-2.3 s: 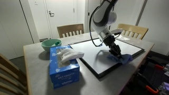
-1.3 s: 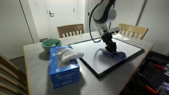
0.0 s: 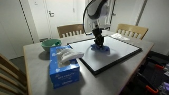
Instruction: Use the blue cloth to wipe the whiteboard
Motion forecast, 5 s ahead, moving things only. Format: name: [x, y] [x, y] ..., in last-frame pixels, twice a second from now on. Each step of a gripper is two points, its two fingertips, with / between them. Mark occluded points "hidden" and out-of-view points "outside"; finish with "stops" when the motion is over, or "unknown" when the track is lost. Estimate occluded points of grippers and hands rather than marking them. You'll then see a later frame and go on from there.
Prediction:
blue cloth: [100, 48] [99, 47] [98, 47] [98, 46] [95, 44] [92, 43] [89, 43] [87, 43] [86, 44] [88, 45] [88, 47]
gripper: [102, 48]/[102, 49] [101, 47]/[100, 48] [101, 47]/[100, 48] [100, 46]/[100, 46] [97, 43]/[97, 44] [94, 43]/[93, 44] [91, 43]/[90, 43] [90, 43]/[89, 43] [88, 44]/[88, 44] [91, 46]/[90, 46] [90, 47]/[90, 47]

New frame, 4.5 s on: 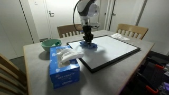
blue cloth: [88, 45] [88, 47] [89, 48] [90, 49] [90, 50] [90, 50] [91, 51] [93, 52] [94, 53] [97, 55] [101, 59]
black-framed whiteboard: [101, 51] [101, 51] [101, 51] [102, 51] [102, 52] [101, 52] [102, 53] [103, 54] stops
gripper: [91, 46]/[90, 46] [90, 47]/[90, 47] [92, 49]/[91, 49] [92, 50]/[91, 50] [92, 50]/[92, 50] [92, 51]/[91, 51] [93, 52]/[92, 52] [95, 53]/[94, 53] [96, 53]/[95, 54] [99, 55]/[98, 56] [103, 59]/[102, 60]

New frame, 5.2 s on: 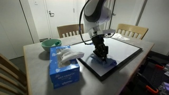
blue cloth: [104, 61] [105, 64] [104, 67] [103, 67] [99, 63] [95, 59] [90, 56] [86, 53] [83, 52] [81, 51] [76, 48]
gripper: [106, 62]/[105, 62] [108, 64]/[107, 64] [106, 67]/[106, 67] [106, 67]/[105, 68] [102, 63]/[101, 64] [97, 59]/[96, 59] [92, 56]/[91, 57] [88, 53]/[87, 54] [86, 52]/[85, 53] [83, 51]/[82, 51] [78, 48]/[77, 48]

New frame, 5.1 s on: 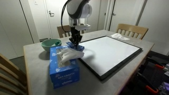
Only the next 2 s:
gripper: [77, 47]/[77, 48] [75, 47]/[74, 47] [75, 46]/[73, 47] [77, 44]/[70, 46] [78, 40]/[69, 42]

